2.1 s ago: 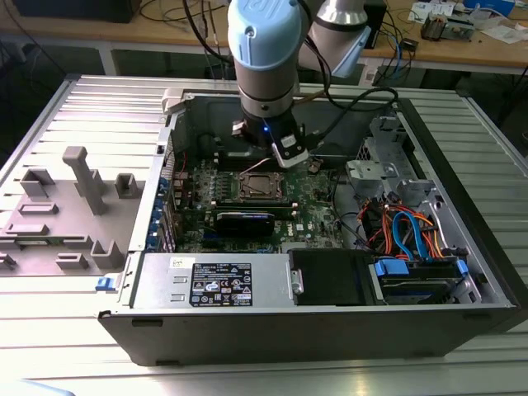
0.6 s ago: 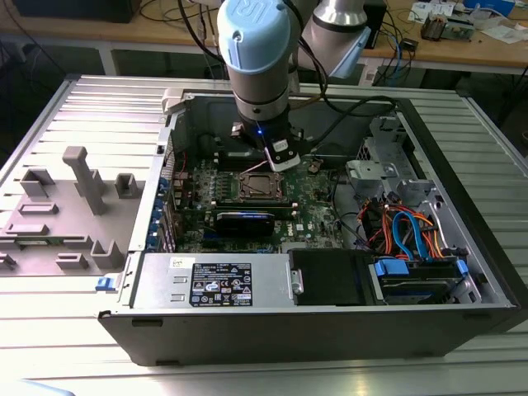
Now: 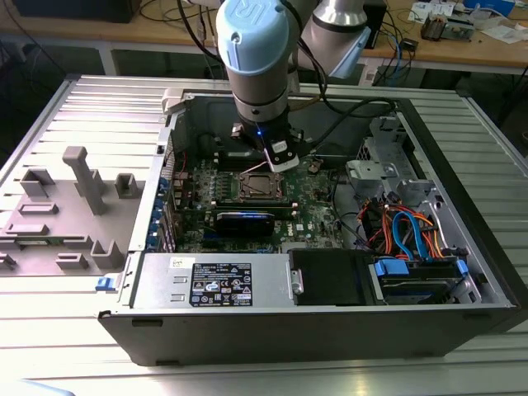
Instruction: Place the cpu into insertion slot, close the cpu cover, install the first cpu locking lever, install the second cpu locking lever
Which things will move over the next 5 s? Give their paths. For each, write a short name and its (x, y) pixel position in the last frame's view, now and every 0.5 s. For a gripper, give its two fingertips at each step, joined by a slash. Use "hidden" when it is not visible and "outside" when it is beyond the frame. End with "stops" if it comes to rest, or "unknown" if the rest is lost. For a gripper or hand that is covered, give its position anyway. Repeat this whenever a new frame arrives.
gripper: (270, 158)/(270, 158) (270, 159)/(269, 159) (270, 161)/(269, 161) (271, 165)/(270, 164) (271, 165)/(271, 165) (271, 163)/(270, 163) (271, 164)/(270, 164) (270, 164)/(269, 164) (268, 165)/(267, 165) (267, 170)/(266, 170) (267, 172)/(266, 171)

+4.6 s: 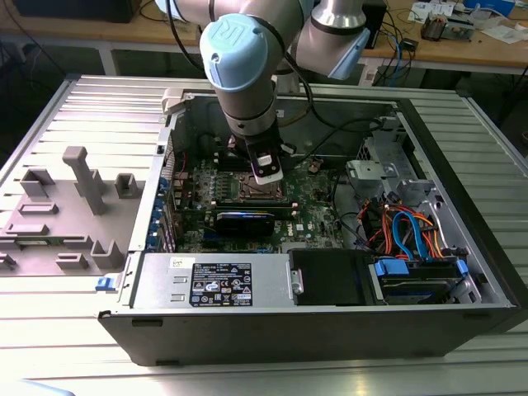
gripper: (267, 170)/(266, 170) (267, 172)/(266, 172) (267, 171)/(266, 171) (267, 170)/(266, 170) (267, 166)/(267, 166) (267, 164)/(267, 164) (268, 173)/(267, 173) (267, 181)/(267, 180) (267, 183)/(267, 183) (263, 184)/(263, 184) (263, 185)/(263, 185)

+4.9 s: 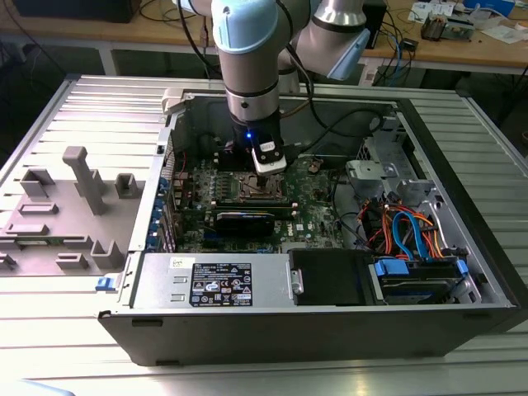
gripper: (263, 184)/(263, 184) (262, 187)/(262, 187) (262, 186)/(262, 186) (256, 187)/(256, 186) (256, 185)/(256, 185) (255, 183)/(255, 183) (254, 184)/(254, 184) (254, 184)/(254, 184) (254, 180)/(254, 180) (255, 177)/(254, 177) (258, 177)/(258, 177)

